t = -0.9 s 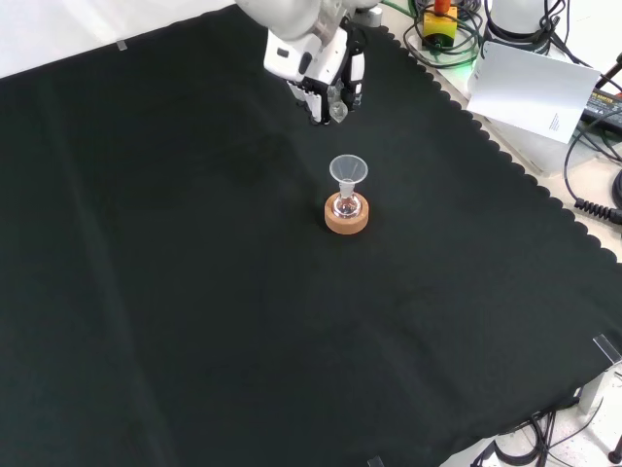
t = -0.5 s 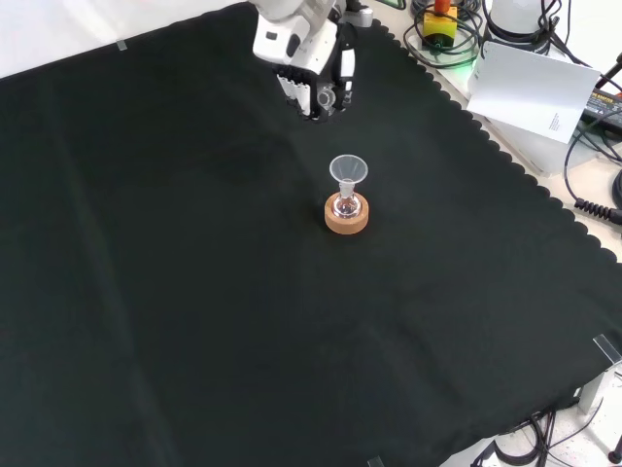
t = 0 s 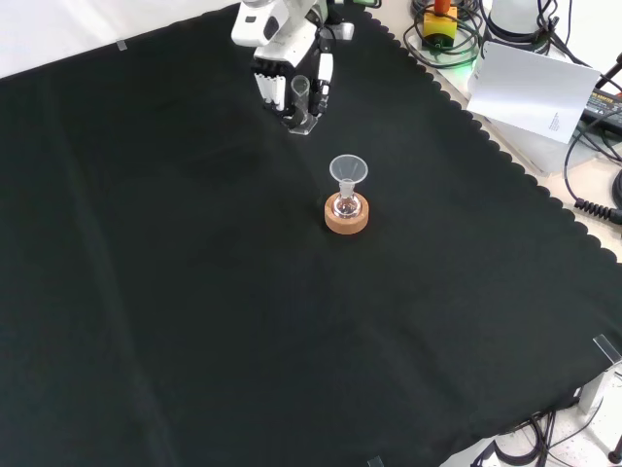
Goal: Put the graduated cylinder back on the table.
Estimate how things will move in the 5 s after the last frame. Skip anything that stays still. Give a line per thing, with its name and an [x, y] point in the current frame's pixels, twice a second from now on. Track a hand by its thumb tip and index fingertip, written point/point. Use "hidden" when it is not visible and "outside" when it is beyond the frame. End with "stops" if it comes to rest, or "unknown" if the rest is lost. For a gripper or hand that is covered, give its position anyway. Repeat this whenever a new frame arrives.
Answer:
clear graduated cylinder: [301, 106] [282, 122] [272, 143] [262, 165] [253, 181] [249, 187] [250, 188] [247, 188] [240, 189] stops
five-fingered robot hand: [320, 108]/[294, 118] [298, 127]/[270, 134] [288, 149]/[260, 155] [277, 171]/[249, 176] [268, 188]/[240, 191] [265, 194]/[237, 198] [265, 195]/[235, 198] [263, 193]/[228, 198] [259, 189]/[210, 196] [259, 172]/[198, 175] [262, 147]/[194, 144]

